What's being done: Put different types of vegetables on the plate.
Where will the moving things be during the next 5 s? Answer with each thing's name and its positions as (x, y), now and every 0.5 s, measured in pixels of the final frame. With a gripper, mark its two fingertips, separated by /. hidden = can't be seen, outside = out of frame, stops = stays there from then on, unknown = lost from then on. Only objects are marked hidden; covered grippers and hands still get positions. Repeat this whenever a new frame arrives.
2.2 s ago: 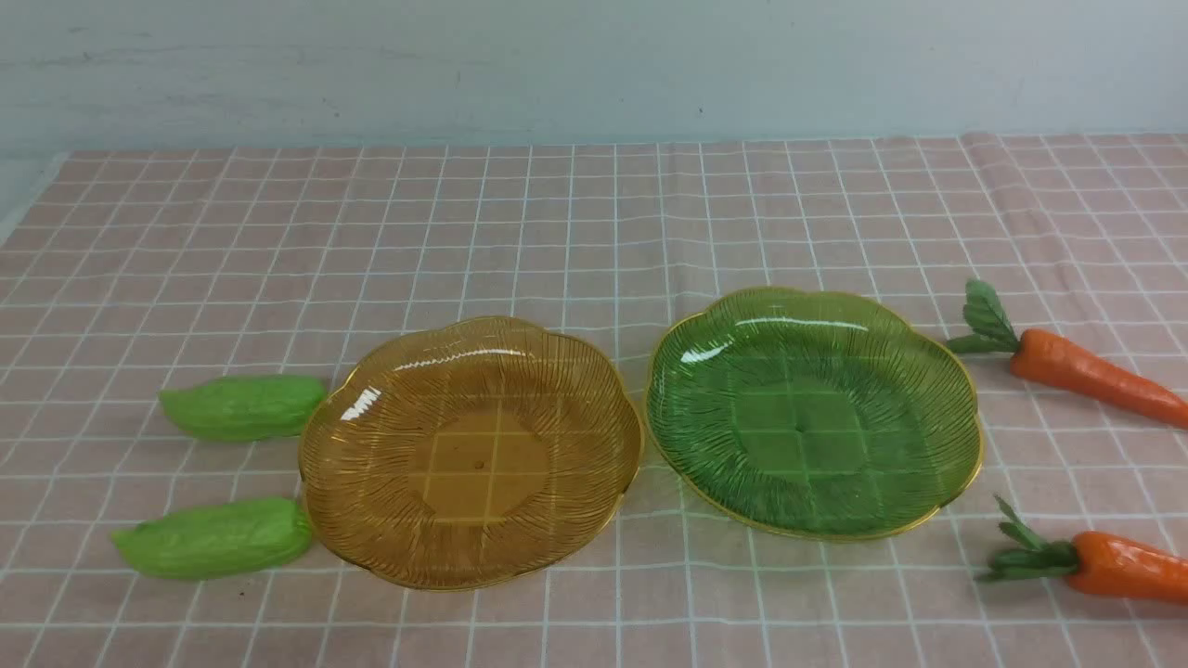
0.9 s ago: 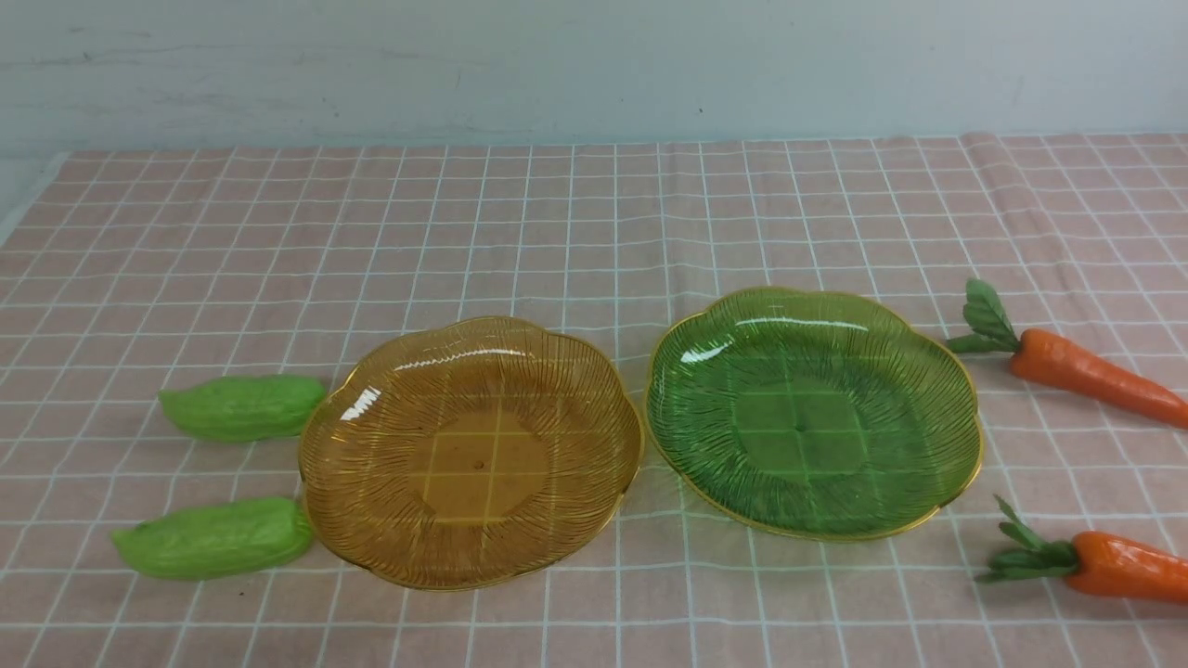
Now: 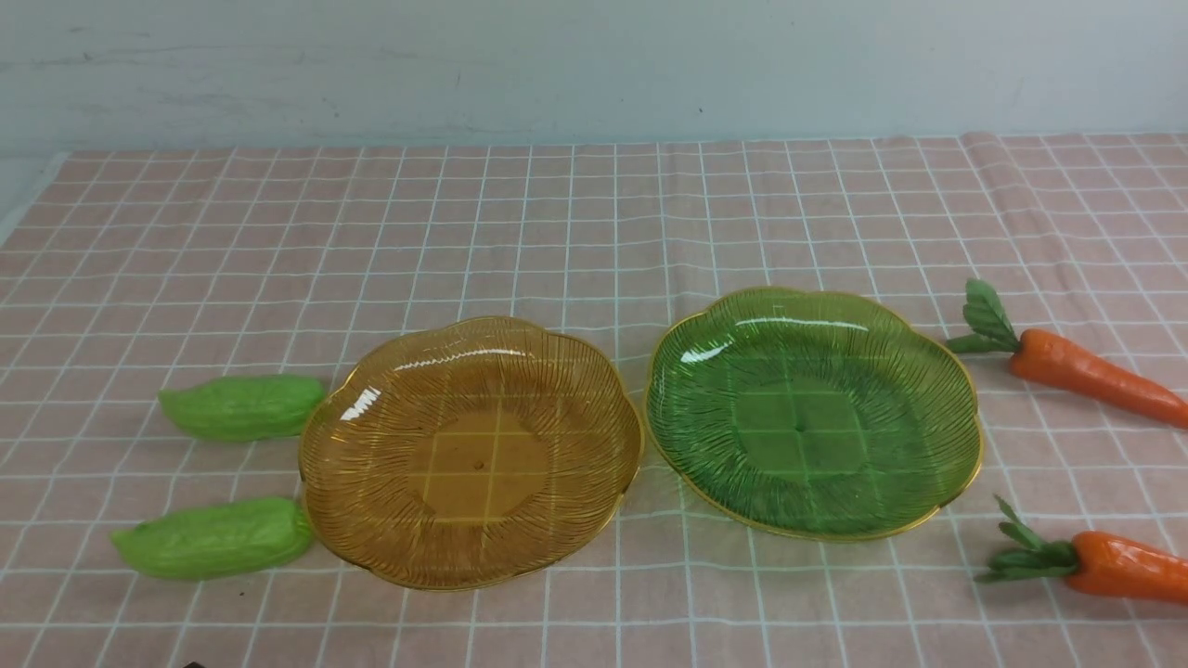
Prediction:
orange carrot: (1106, 562) (1106, 562) (1106, 562) (1106, 562) (1106, 561) (1109, 551) (1007, 466) (878, 362) (814, 400) (804, 410) (804, 410)
robot's left gripper: outside (189, 662)/(189, 662) (272, 666)/(272, 666) outside outside outside outside outside outside outside outside
robot's right gripper: outside outside outside (1178, 599)/outside (1126, 580)/(1178, 526) (1116, 597)/(1144, 558) (1106, 459)/(1142, 423) (816, 369)/(854, 359) (919, 332)/(954, 305) (1073, 363)/(1091, 356) (1028, 401)/(1091, 370)

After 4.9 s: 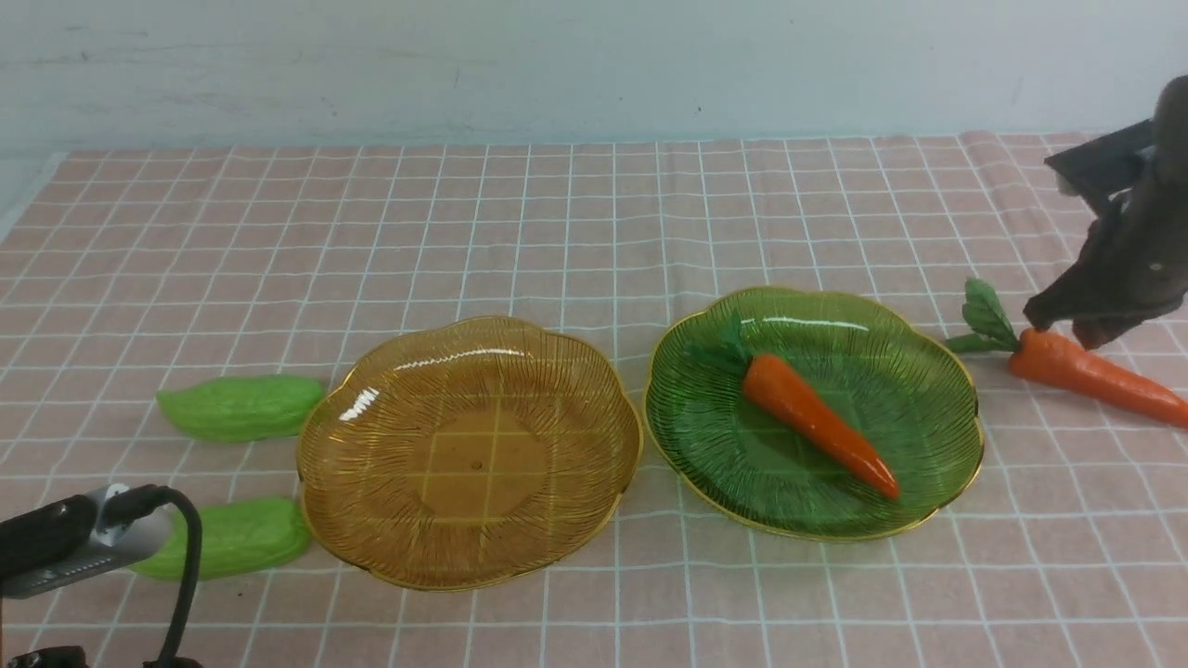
orange carrot: (1071, 362) (1067, 328) (1064, 295) (886, 317) (839, 393) stops
green gourd: (215, 538) (215, 538) (215, 538) (215, 538) (215, 538) (215, 538) (216, 530) (219, 508) (276, 485) (414, 460) (431, 488)
robot's left gripper: outside outside outside outside (91, 595)/(196, 531) (198, 582)/(245, 501) (198, 578)/(233, 539) (244, 495)/(288, 466) (351, 443)/(433, 415) (236, 389)/(304, 317) (254, 442)/(281, 356)
robot's right gripper: (1028, 403)/(1095, 370) (1057, 353)/(1089, 342) (866, 334)/(896, 334) (817, 400)/(888, 381) (829, 235)/(916, 229) (825, 235)/(911, 227) (825, 235)/(910, 227) (897, 263)/(923, 260) (997, 396)/(997, 396) (1004, 409)/(1005, 409) (1004, 409)/(1005, 409)

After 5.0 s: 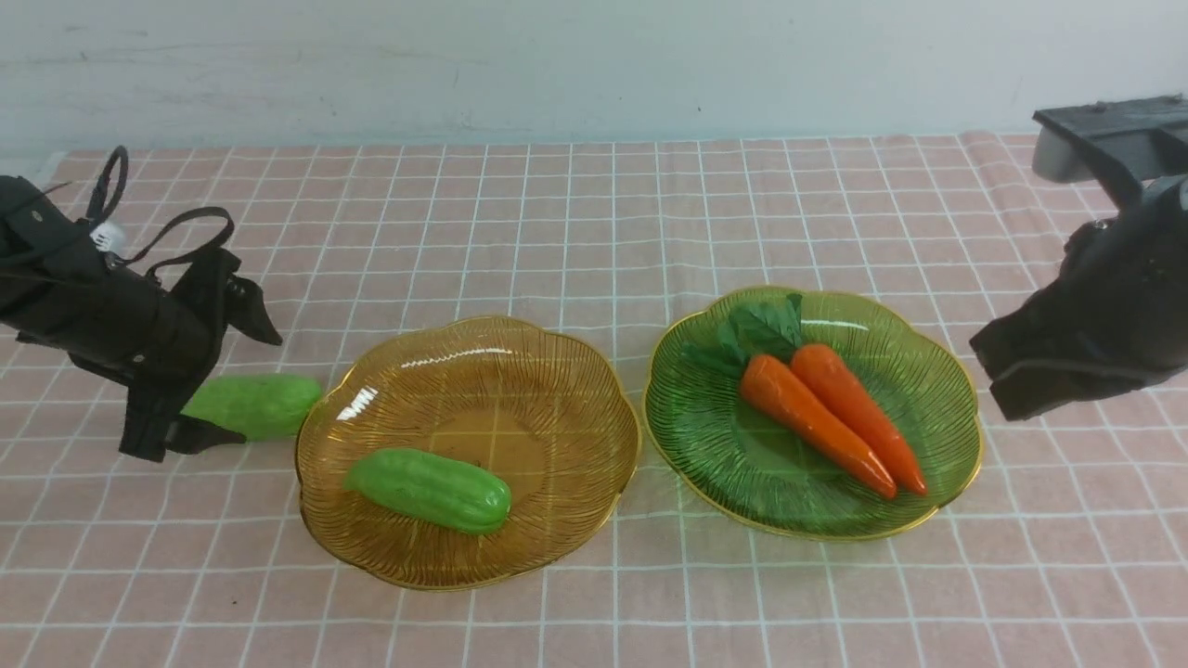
orange carrot: (802, 410) (802, 410) (820, 406) (830, 406) stops
orange carrot: (839, 393) (839, 393) (856, 390) (867, 388) stops
green gourd: (431, 488) (431, 488) (470, 486) (494, 521) (492, 515) (494, 528) (494, 525) (494, 502) (494, 455) stops
green gourd: (245, 406) (234, 412) (301, 327) (496, 366) (454, 415) (463, 430) (461, 426) (468, 404) (483, 362) stops
amber plate: (470, 453) (470, 453) (499, 451) (499, 481) (499, 481) (499, 477) (502, 472) (506, 448) (510, 403) stops
green plate: (813, 414) (813, 414) (834, 410) (843, 410) stops
robot's left gripper: (254, 442)/(281, 356) (265, 440)/(285, 397) (334, 357)/(367, 335) (485, 394)/(530, 392) (478, 389)/(537, 392) (348, 563)/(348, 563) outside (418, 586)/(418, 586) (441, 479)/(441, 479) (429, 492)/(429, 492) (393, 429)/(393, 429)
robot's right gripper: (1004, 409)/(1005, 409) (1004, 409)/(1005, 409) (1005, 408)/(1005, 408) (1054, 361)/(1054, 361) outside outside outside outside outside outside outside

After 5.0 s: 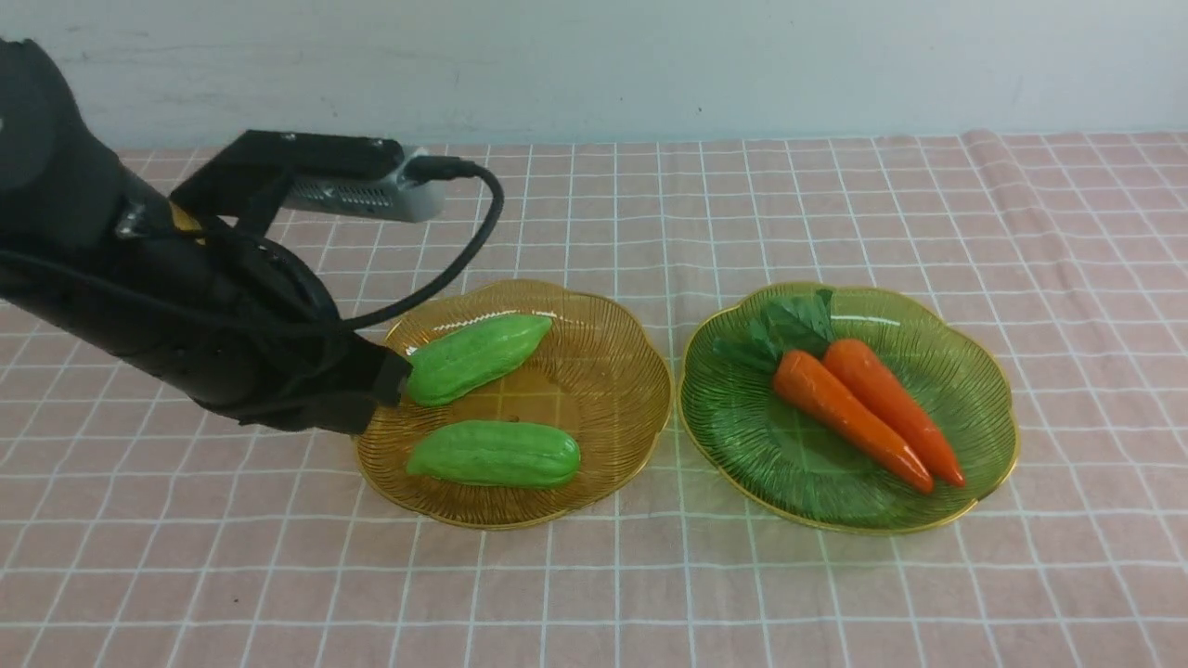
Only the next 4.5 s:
robot's left gripper: (393, 429)/(393, 429) (145, 504)/(145, 504) outside (80, 620)/(80, 620) outside stops

